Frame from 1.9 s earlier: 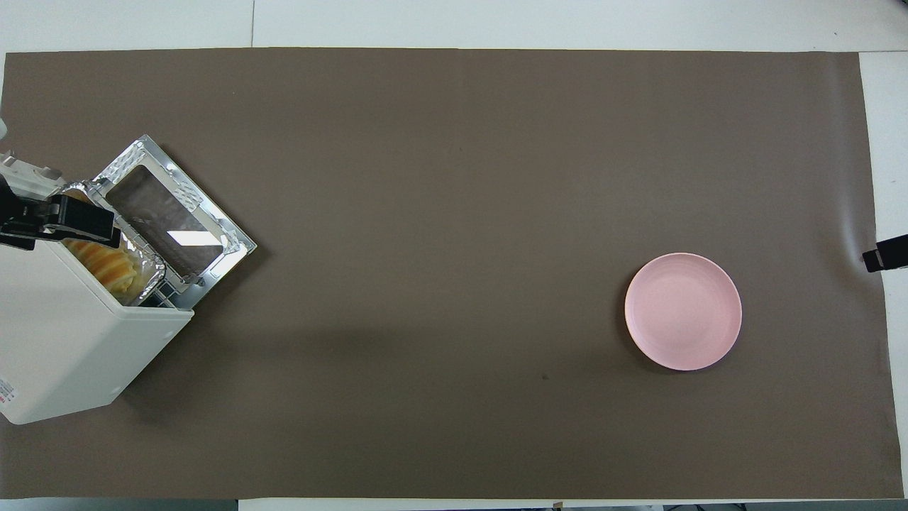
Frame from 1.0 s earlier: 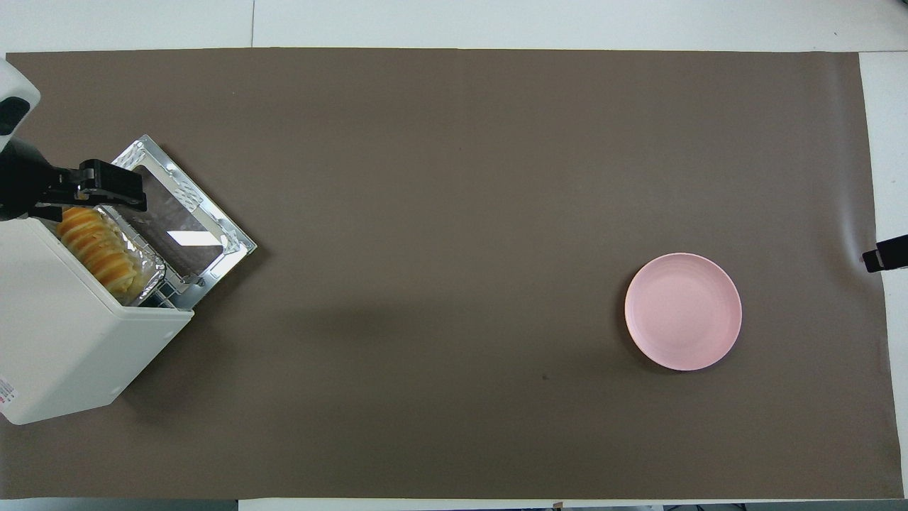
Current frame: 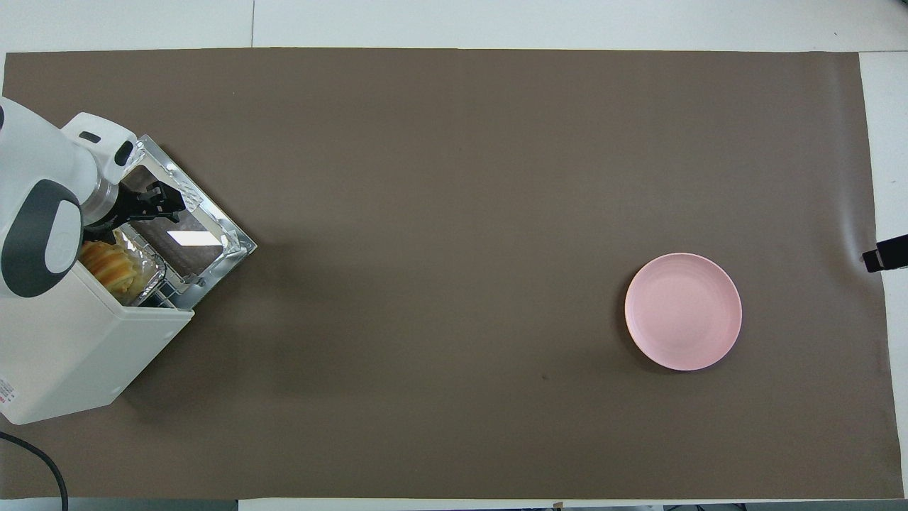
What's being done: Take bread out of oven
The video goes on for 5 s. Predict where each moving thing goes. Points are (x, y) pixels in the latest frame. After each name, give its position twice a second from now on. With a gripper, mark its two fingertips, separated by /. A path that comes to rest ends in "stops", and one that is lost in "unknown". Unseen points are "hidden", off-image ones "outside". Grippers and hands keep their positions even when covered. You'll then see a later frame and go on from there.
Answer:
aluminium foil tray: (99, 246) (100, 245) (124, 226) (216, 160) (423, 210) (432, 219) stops
golden ridged bread loaf: (99, 250) (100, 250) (125, 226) (219, 147) (431, 203) (441, 213) stops
robot's left gripper: (169, 213)/(109, 234) (182, 231)/(131, 253) (177, 243)/(173, 244) (331, 190)/(329, 191) (466, 254)/(463, 253) (470, 250)/(451, 249) (352, 160)/(288, 175) (131, 174)/(53, 197) (78, 223)/outside (74, 230)/outside (99, 240)/(19, 242)
robot's right gripper: outside/(873, 261) outside/(873, 261) outside/(873, 261) outside/(873, 261) outside/(874, 261) outside/(875, 262) outside/(860, 266) (793, 243)/(718, 241) (614, 229)/(552, 219) (523, 225)/(472, 211) (507, 223)/(459, 210)

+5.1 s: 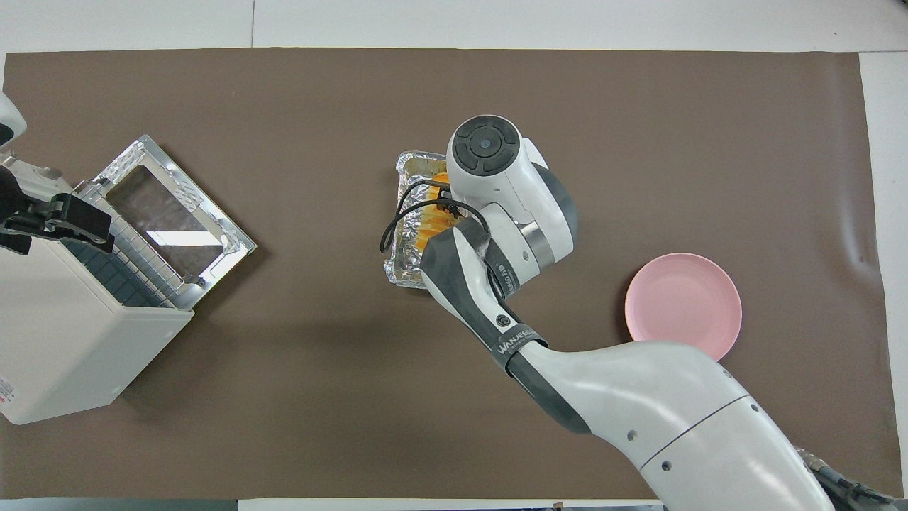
aluminium foil tray: (433, 221) (438, 220) (445, 217) (534, 163) (624, 148) (648, 155) (649, 161) stops
golden ridged bread loaf: (441, 216) (445, 214) (454, 210) (539, 159) (625, 146) (648, 150) (645, 155) stops
robot's right gripper: (506, 224)/(460, 212) (488, 220)/(474, 217) (485, 212)/(485, 212) (576, 149)/(575, 149) (671, 132)/(671, 132) (681, 143)/(680, 143) (684, 146)/(675, 147) (714, 144)/(666, 150) (688, 147)/(638, 156) (662, 159)/(615, 169) (648, 163)/(634, 166)

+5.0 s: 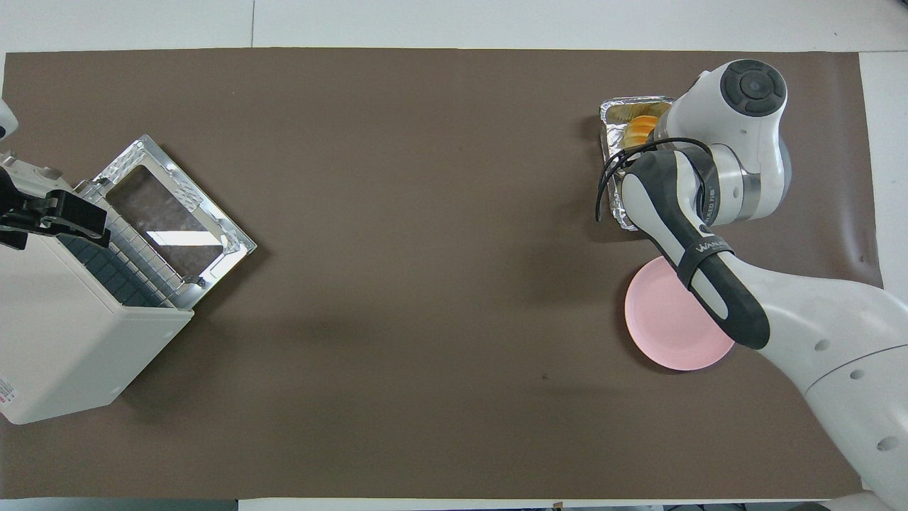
golden ridged bread loaf: (644, 158) (652, 159) (687, 167) (697, 228) (673, 293) (665, 299) stops
robot's right gripper: (648, 163)/(633, 166) (655, 165)/(649, 166) (690, 174)/(682, 175) (697, 251)/(690, 252) (673, 300)/(666, 301) (671, 302)/(655, 305) (707, 286)/(654, 293) (840, 248)/(771, 256) outside/(886, 295) outside/(889, 292) outside/(870, 276)

